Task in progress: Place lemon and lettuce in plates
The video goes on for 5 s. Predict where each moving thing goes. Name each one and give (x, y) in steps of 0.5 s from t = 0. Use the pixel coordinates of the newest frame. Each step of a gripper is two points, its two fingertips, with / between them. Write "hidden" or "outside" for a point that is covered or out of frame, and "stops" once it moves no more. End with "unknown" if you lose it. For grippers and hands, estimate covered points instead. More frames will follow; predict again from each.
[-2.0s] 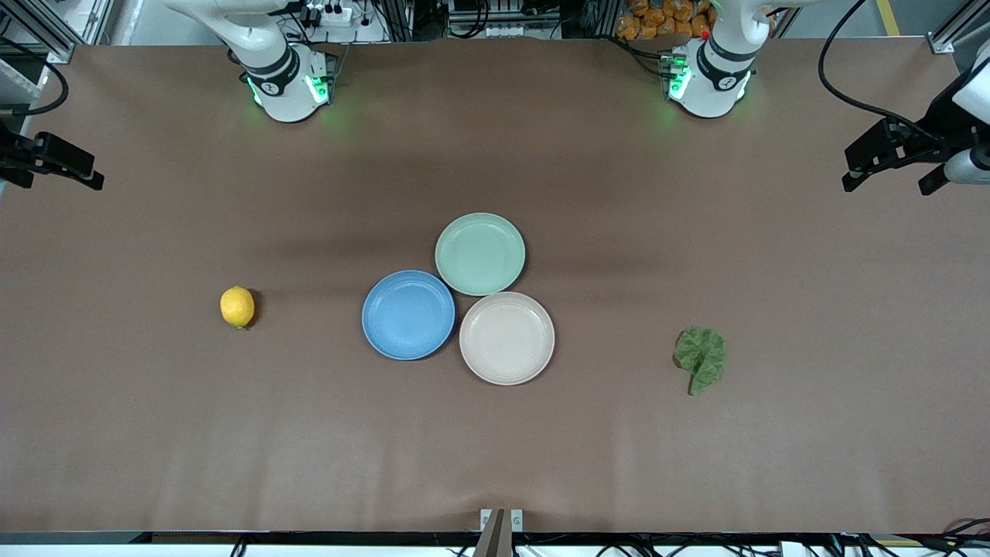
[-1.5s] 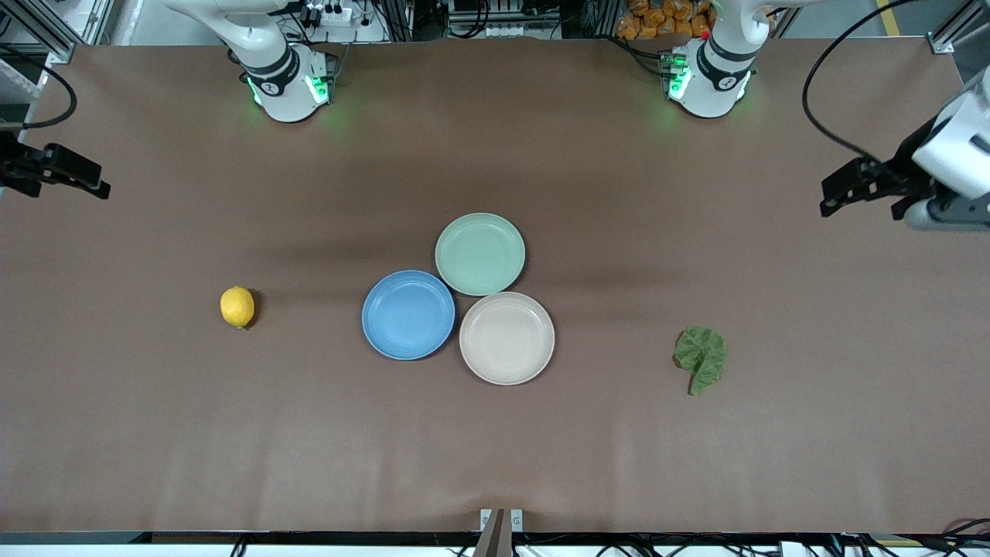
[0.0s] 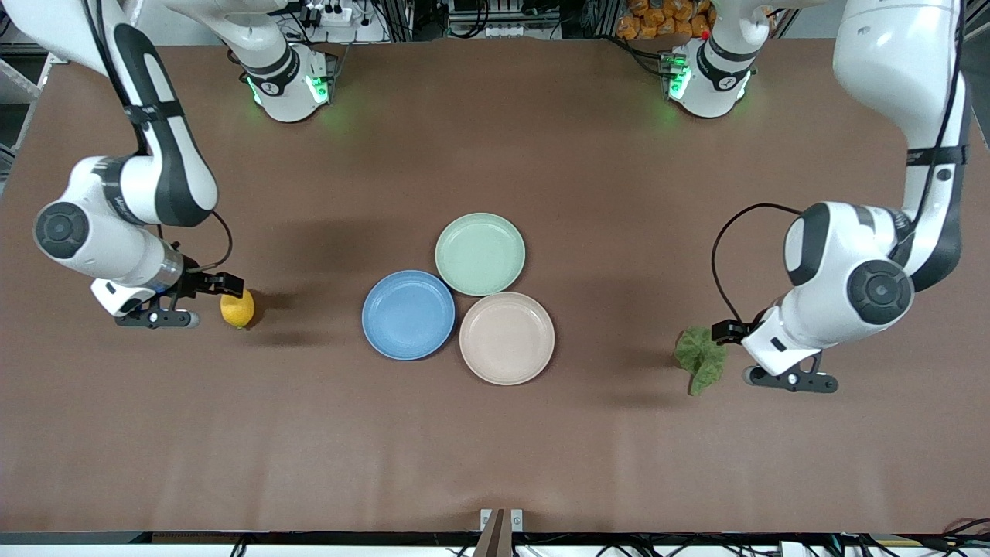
yellow lemon: (237, 306) (237, 306) (237, 307) (237, 308) (253, 310) (291, 312) (329, 313) (358, 314) (376, 314) (395, 314) (400, 314)
green lettuce leaf: (701, 359) (701, 359) (701, 359) (701, 359) (694, 360) (678, 362) (663, 364) (632, 360) (585, 347) (537, 335) (516, 334)
robot's left gripper: (719, 342)/(768, 347) (700, 349)/(744, 361) (685, 355)/(727, 368) (675, 354)/(716, 367) (683, 361)/(709, 368) (694, 367)/(696, 368) (674, 374)/(676, 374) (621, 363)/(623, 363) (572, 348)/(574, 347) (522, 331)/(524, 330) (509, 337)/(522, 334)
robot's right gripper: (196, 294)/(239, 294) (213, 300)/(254, 300) (220, 308)/(260, 307) (232, 310)/(258, 310) (226, 313)/(251, 313) (244, 321)/(271, 318) (303, 325)/(329, 317) (369, 323)/(393, 313) (388, 321)/(411, 311) (390, 321)/(419, 310) (386, 318)/(425, 307)

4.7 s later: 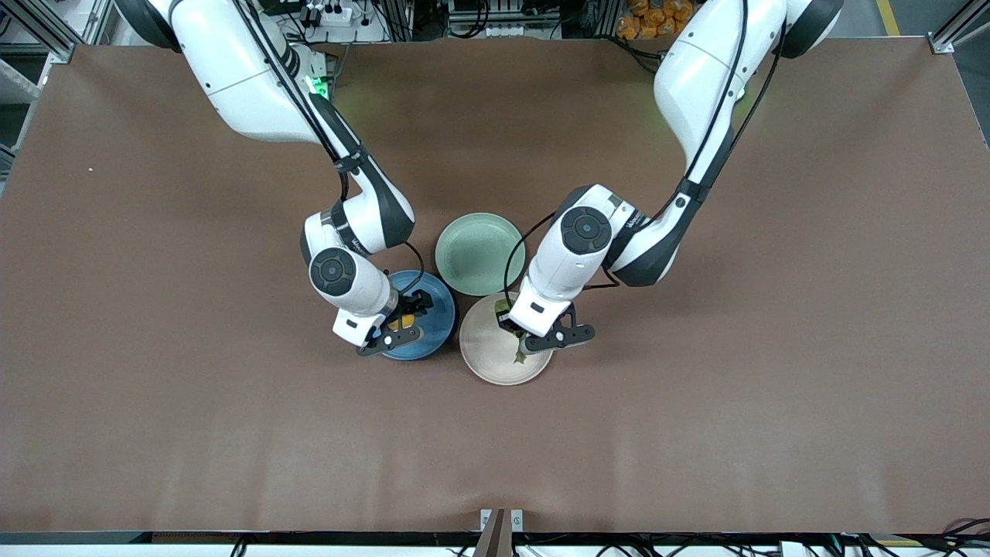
robot's left gripper: (516, 333)/(518, 333) (505, 339)/(527, 335) (541, 364)/(581, 352) (621, 376)/(663, 360) (677, 370)/(720, 353) (720, 337)/(764, 320) (731, 290)/(778, 281) (744, 280)/(795, 273) (765, 246)/(823, 243) (779, 208)/(842, 207) (803, 188)/(871, 192)
robot's right gripper: (386, 323)/(423, 310) (379, 314)/(418, 303) (327, 325)/(369, 317) (237, 328)/(280, 320) (181, 308)/(226, 304) (138, 284)/(185, 284) (94, 244)/(147, 243) (52, 216)/(110, 215) (16, 197)/(80, 198) (6, 195)/(71, 198) (16, 203)/(82, 204)

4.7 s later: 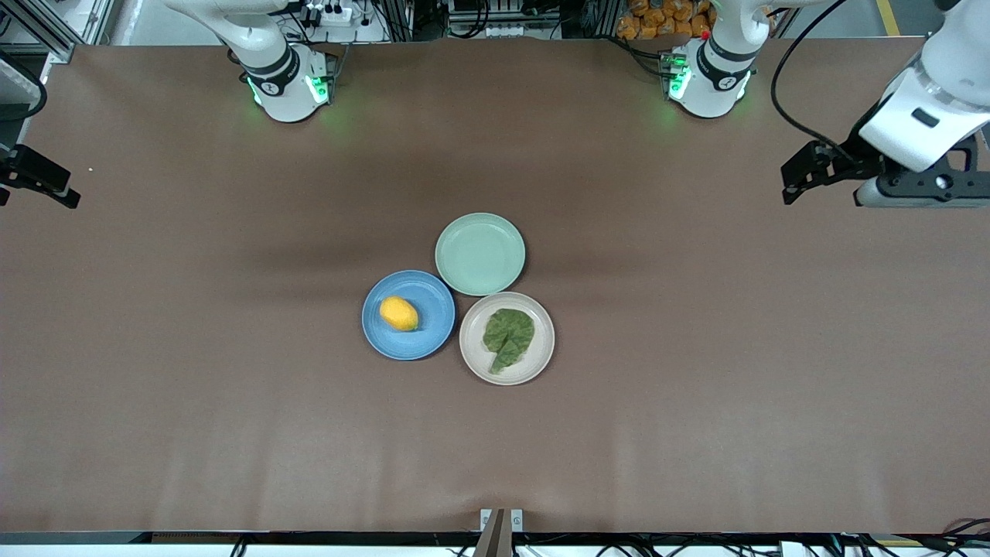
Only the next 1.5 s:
robot's left gripper: (788, 199)/(853, 200) (805, 184)/(874, 187) stops
robot's right gripper: (10, 200)/(75, 202) (22, 203)/(87, 204) (30, 205)/(95, 205) (30, 205)/(95, 205)

